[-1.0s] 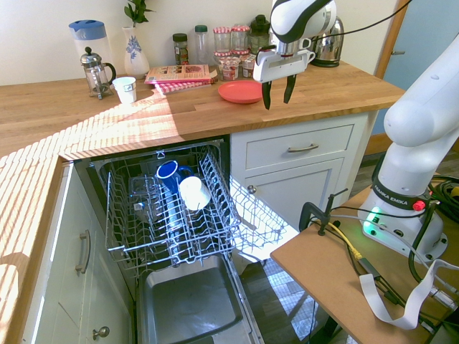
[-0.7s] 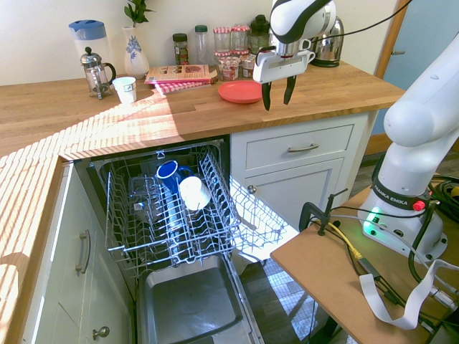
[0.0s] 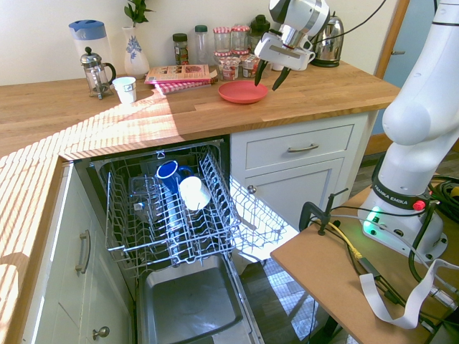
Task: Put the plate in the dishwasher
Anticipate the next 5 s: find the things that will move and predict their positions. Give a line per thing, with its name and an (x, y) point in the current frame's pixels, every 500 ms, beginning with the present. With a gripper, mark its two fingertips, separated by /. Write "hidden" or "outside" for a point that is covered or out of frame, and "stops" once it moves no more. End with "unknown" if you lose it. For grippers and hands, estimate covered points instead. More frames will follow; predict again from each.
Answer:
red plate: (242, 92) (242, 92) (242, 92) (238, 92) (235, 92) (188, 106) (134, 123) (146, 196) (156, 205) (158, 218) (159, 222)
gripper: (275, 88)/(258, 84) (267, 93)/(251, 89) (265, 93)/(251, 89) (262, 93)/(254, 91) (256, 89)/(255, 89) (223, 61)/(223, 61) (145, 93)/(145, 93) (138, 161)/(138, 161) (140, 173)/(140, 173) (138, 195)/(138, 195) (137, 196)/(137, 196)

